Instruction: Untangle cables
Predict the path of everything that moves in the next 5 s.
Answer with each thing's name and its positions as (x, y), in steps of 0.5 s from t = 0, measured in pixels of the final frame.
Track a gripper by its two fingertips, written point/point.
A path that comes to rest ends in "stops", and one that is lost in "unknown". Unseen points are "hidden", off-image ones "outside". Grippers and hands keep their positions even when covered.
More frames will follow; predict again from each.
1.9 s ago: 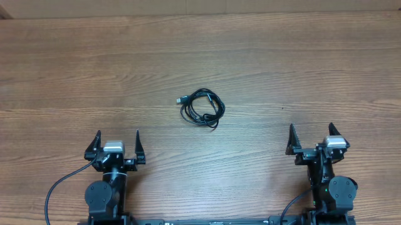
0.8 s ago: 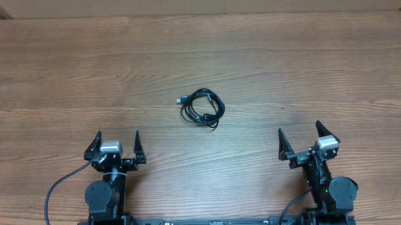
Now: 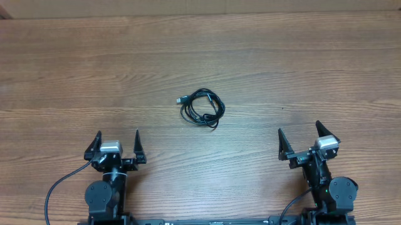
robot's left gripper: (101, 132)/(136, 131) (99, 133)/(134, 131) (100, 132)/(135, 131) (104, 137)/(139, 138) (100, 85)/(142, 91) (131, 67)/(168, 70) (147, 87)/(178, 84) (166, 98)/(192, 95) (177, 99)/(202, 98) (183, 99)/(205, 100) (180, 99)/(202, 101)
robot's right gripper: (281, 129)/(315, 122) (281, 129)/(315, 122) (281, 130)/(314, 122) (285, 127)/(320, 117) (281, 99)/(314, 90) (265, 92)/(292, 87) (262, 94)/(293, 91) (261, 97)/(291, 94) (261, 98)/(291, 95) (262, 101)/(292, 99) (262, 101)/(292, 99)

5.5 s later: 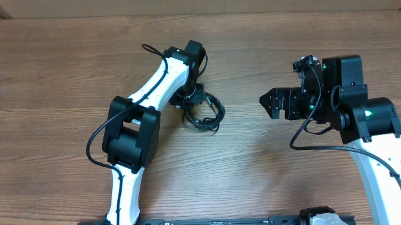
black cable with dark plugs: (204, 111) (196, 88) (201, 72) (203, 60) (191, 54) (204, 58) (295, 77) (384, 86) stops
black cable with silver plugs: (204, 112) (197, 90) (202, 74) (204, 63) (193, 57) (208, 63) (294, 76) (382, 85) stops
thin black cable: (204, 113) (197, 91) (202, 74) (203, 62) (191, 56) (204, 59) (295, 79) (385, 88) stops
robot's left gripper: (189, 106)/(189, 106) (189, 77)/(189, 77) (209, 71)/(209, 71) (200, 54)/(200, 54) (186, 52)/(187, 52) (177, 49)/(177, 49) (80, 60)/(91, 58) (93, 50)/(102, 48) (95, 51)/(104, 49) (105, 52)/(113, 50) (106, 52)/(114, 51)
robot's right gripper: (262, 101)/(293, 99) (263, 92)/(290, 89) (246, 82)/(269, 70) (220, 90)/(240, 72) (207, 78)/(226, 58) (223, 65)/(223, 64) (300, 43)/(300, 43) (267, 52)/(279, 49) (375, 32)/outside (388, 67)/(392, 92) (387, 86)/(386, 114)

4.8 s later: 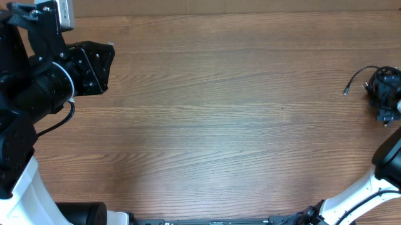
black cable with dark plugs: (385, 86) (384, 86) (376, 81) (358, 77) (324, 89) (296, 100) (296, 100) (296, 100) (296, 100) (296, 100) (288, 104)
black cable with silver plugs: (381, 84) (381, 84) (373, 80) (355, 78) (320, 90) (293, 100) (293, 100) (293, 100) (293, 100) (293, 100) (286, 102)
thin black cable: (386, 88) (385, 88) (377, 82) (359, 79) (325, 90) (298, 100) (298, 100) (298, 100) (298, 100) (298, 100) (289, 104)
robot's left gripper: (105, 52)/(113, 50) (106, 52)/(114, 51) (107, 52)/(114, 51) (107, 52)/(114, 51) (123, 33)/(129, 32) (145, 41)/(153, 39) stops
robot's right gripper: (382, 85)/(383, 111) (390, 85)/(389, 112) (387, 87)/(390, 96) (367, 76)/(367, 76) (332, 36)/(332, 36) (288, 56)/(318, 65) (291, 92)/(299, 107) (286, 98)/(289, 115) (309, 97)/(312, 117) (309, 111)/(309, 111) (298, 94)/(298, 94)

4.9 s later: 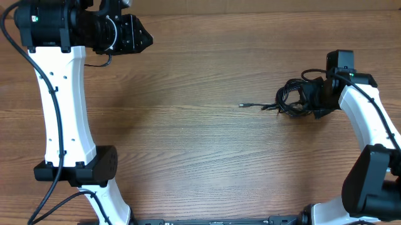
black cable with dark plugs: (296, 100) (254, 118) (227, 128) (263, 106) (253, 127) (236, 114) (236, 114) (235, 111) (233, 104) (231, 96) (208, 87)
black cable with silver plugs: (293, 100) (257, 112) (235, 118) (264, 100) (258, 120) (248, 126) (249, 124) (249, 122) (248, 117) (247, 112) (225, 103)
thin black cable: (298, 100) (254, 118) (226, 129) (264, 109) (253, 128) (239, 123) (239, 123) (239, 121) (238, 117) (236, 112) (217, 105)
robot's left gripper: (144, 42)/(153, 41) (135, 43)/(163, 40) (151, 39)/(179, 46) (203, 50)/(220, 81) (204, 57)/(221, 86) (213, 53)/(230, 80) (225, 69)/(237, 96) (227, 72)/(238, 98) (229, 81)/(240, 99) (234, 84)/(234, 84) (216, 50)/(216, 50)
robot's right gripper: (300, 101)/(300, 101) (293, 54)/(293, 54) (264, 69)/(264, 69) (274, 57)/(274, 57) (297, 23)/(337, 21) (358, 33)/(396, 58) (369, 47)/(400, 73) (363, 61)/(392, 83) (358, 74)/(385, 95) (358, 75)/(381, 93) (319, 72)/(344, 79)

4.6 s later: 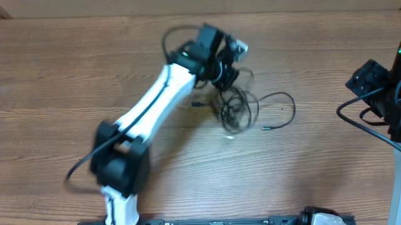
black cable with dark plugs: (231, 95) (203, 85) (187, 76) (174, 76) (166, 76) (165, 74) (161, 67) (124, 87) (93, 105) (121, 84) (148, 64)
black cable with silver plugs: (247, 111) (219, 101) (209, 93) (197, 103) (190, 109) (190, 107) (197, 94) (242, 73) (284, 58) (271, 72) (257, 86)
thin black cable: (236, 111) (212, 103) (207, 95) (200, 103) (193, 108) (193, 105) (199, 97) (245, 76) (287, 60) (277, 77) (266, 95)
robot's left gripper: (236, 73)/(236, 73) (211, 47)/(211, 48) (204, 42)/(204, 42) (183, 41)/(183, 41) (182, 42)/(182, 42) (174, 39)/(174, 39) (158, 49)/(158, 49) (84, 106)/(84, 106) (97, 81)/(98, 81) (136, 59)/(136, 59) (137, 39)/(138, 39)
robot's right gripper: (358, 74)/(381, 92) (305, 76)/(329, 78) (246, 86)/(269, 75) (221, 97)/(237, 82) (197, 112)/(204, 86) (192, 113)/(195, 98) (191, 89)/(191, 89) (261, 49)/(261, 49) (305, 15)/(305, 15) (296, 24)/(296, 24) (242, 47)/(269, 41)

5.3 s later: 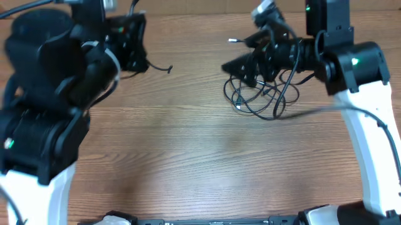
black cable with dark plugs: (141, 47) (192, 35) (230, 28) (272, 23) (364, 39) (375, 38) (382, 48) (395, 35) (389, 74) (380, 73) (376, 69)
robot's left gripper: (145, 17)/(145, 17) (189, 14)/(189, 14) (191, 24)/(205, 21) (143, 48)/(185, 62) (152, 79)/(190, 105) (132, 77)/(173, 101) (142, 44)/(185, 66) (173, 13)/(211, 34) (172, 2)/(212, 22) (173, 9)/(212, 30) (171, 15)/(210, 35)
robot's right gripper: (224, 68)/(242, 44) (204, 77)/(210, 52) (207, 62)/(207, 62) outside outside outside outside outside outside outside (395, 16)/outside

